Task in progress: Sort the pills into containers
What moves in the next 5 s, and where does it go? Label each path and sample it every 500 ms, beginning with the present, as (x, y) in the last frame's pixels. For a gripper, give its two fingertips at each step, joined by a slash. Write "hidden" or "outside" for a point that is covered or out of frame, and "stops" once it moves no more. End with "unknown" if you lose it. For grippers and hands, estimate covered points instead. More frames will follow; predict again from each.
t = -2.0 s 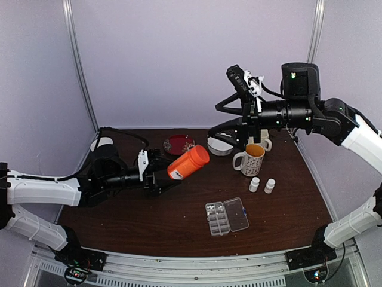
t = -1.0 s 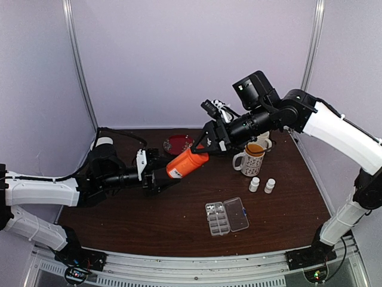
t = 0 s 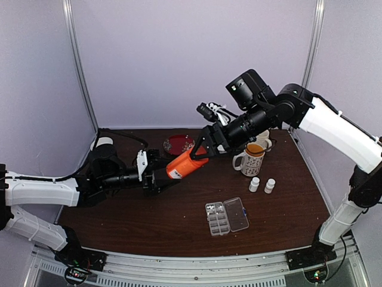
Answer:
orange pill bottle: (186, 163) (186, 163) (186, 163) (187, 164) (189, 167) (191, 171) (190, 169) (189, 176) (190, 186) (196, 206) (199, 213)
orange bottle cap: (199, 154) (199, 154) (199, 154) (201, 155) (204, 159) (209, 163) (211, 161) (216, 157) (222, 156) (223, 173) (225, 182)
robot's left gripper: (175, 164)/(179, 180) (175, 164)/(179, 180) (175, 163)/(179, 179) (177, 162)/(180, 179) (177, 166)/(180, 183) (181, 170)/(183, 187) (179, 168)/(182, 184) (177, 172)/(180, 188) (178, 187)/(181, 202) (185, 205)/(187, 220) (187, 210)/(190, 225)
robot's right gripper: (192, 157)/(208, 156) (193, 157)/(204, 156) (194, 156)/(204, 154) (201, 163)/(203, 149) (209, 169)/(202, 150) (215, 172)/(204, 153) (216, 170)/(206, 151) (220, 160)/(218, 141) (219, 161)/(226, 150) (222, 178)/(231, 172) (222, 186)/(230, 180)

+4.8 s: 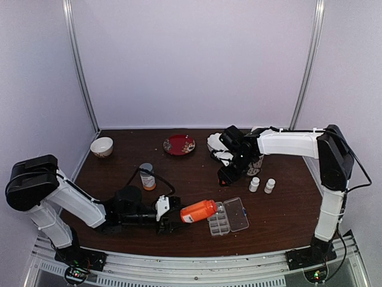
orange pill bottle: (199, 211) (199, 216) (201, 220) stops
orange bottle cap: (224, 180) (226, 185) (227, 188) (227, 188) (227, 188) (227, 188) (227, 188) (227, 188) hidden hidden (227, 188)
robot's left gripper: (187, 209)/(190, 224) (187, 212)/(189, 227) (189, 219)/(191, 233) (190, 219)/(192, 233) (191, 217)/(194, 231) (190, 217)/(192, 231) stops
robot's right gripper: (222, 184)/(231, 178) (221, 187)/(234, 177) (226, 181)/(238, 173) (218, 201)/(222, 198) (213, 209)/(216, 207) (211, 210)/(214, 209) (213, 214)/(214, 214) (215, 213)/(215, 213) (213, 217)/(213, 217) (213, 209)/(213, 209) (215, 213)/(215, 213)

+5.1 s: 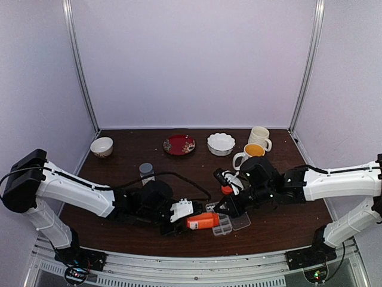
orange pill bottle: (202, 221) (202, 222) (201, 222) (202, 221) (202, 221) (201, 221) (203, 219) (202, 221) (198, 219) (195, 200) (180, 175)
robot's left gripper: (189, 216)/(191, 230) (188, 217)/(190, 231) (188, 216)/(190, 231) (189, 216)/(191, 230) (189, 215)/(191, 230) (189, 215)/(191, 230) (191, 214)/(193, 228) (190, 215)/(192, 230) (185, 217)/(189, 231) (180, 198)/(186, 213) (166, 174)/(174, 189)
robot's right gripper: (215, 210)/(215, 210) (214, 216)/(214, 216) (213, 217)/(213, 217) (216, 213)/(216, 213) (216, 218)/(216, 218) (216, 218)/(216, 218) (217, 212)/(217, 212) (218, 212)/(218, 212) (223, 191)/(232, 186) (224, 186)/(239, 178) (224, 189)/(236, 183)

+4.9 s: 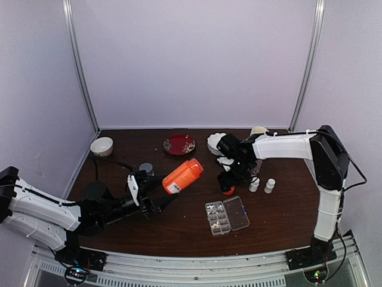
orange pill bottle: (183, 176) (165, 162) (162, 161) (165, 164) (170, 167) (177, 171) (179, 175) (183, 180) (189, 183) (189, 182) (186, 178)
orange bottle cap: (227, 188) (228, 188) (228, 188) (224, 173) (217, 159) (204, 155) (198, 162) (200, 171) (205, 174) (205, 173) (201, 169)
robot's left gripper: (169, 178)/(177, 193) (154, 166)/(162, 181) (150, 165)/(159, 180) (151, 166)/(160, 182) (158, 170)/(166, 185) (164, 173)/(169, 188) (169, 176)/(172, 193) (171, 180)/(172, 196) (178, 185)/(178, 200) (177, 182)/(178, 197) (175, 178)/(177, 195)
robot's right gripper: (224, 189)/(237, 183) (223, 188)/(234, 182) (223, 189)/(235, 183) (224, 188)/(234, 183) (212, 157)/(219, 151) (206, 160)/(206, 151) (199, 168)/(197, 157) (201, 178)/(196, 163) (208, 186)/(200, 167) (207, 183)/(200, 164) (199, 176)/(200, 165)

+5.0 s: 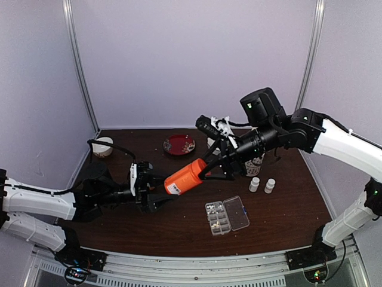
orange pill bottle: (186, 178) (186, 181) (187, 176) (183, 166) (184, 166) (186, 170) (187, 175) (188, 176) (188, 176) (189, 176) (191, 178)
orange bottle cap: (201, 169) (202, 173) (202, 167) (197, 156) (198, 156) (200, 161) (202, 166) (203, 168) (203, 167) (204, 168) (206, 171)
robot's left gripper: (175, 178)/(177, 195) (174, 179)/(177, 196) (174, 175)/(178, 192) (171, 166)/(177, 183) (171, 167)/(177, 184) (175, 172)/(178, 189) (177, 176)/(179, 194) (178, 176)/(179, 194) (178, 176)/(180, 193) stops
robot's right gripper: (199, 177)/(200, 165) (196, 177)/(203, 173) (195, 170)/(205, 172) (199, 171)/(215, 165) (232, 165)/(238, 136) (219, 172)/(216, 139) (212, 181)/(205, 150) (209, 182)/(202, 152) (206, 180)/(201, 158) (202, 176)/(203, 161) (200, 176)/(211, 176)

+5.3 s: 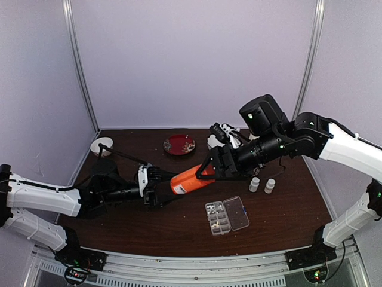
orange bottle cap: (207, 173) (207, 174) (208, 175) (209, 174) (208, 173) (208, 174) (208, 177) (207, 177) (207, 175) (208, 176) (208, 165)
robot's right gripper: (197, 176)/(215, 177) (222, 189)/(224, 158) (215, 189)/(206, 154) (213, 187)/(204, 160) (209, 183)/(205, 163) (205, 181)/(210, 170) (200, 179)/(211, 181) (199, 178)/(211, 183) (200, 175)/(211, 179) (200, 175)/(211, 180) (197, 169)/(216, 171)

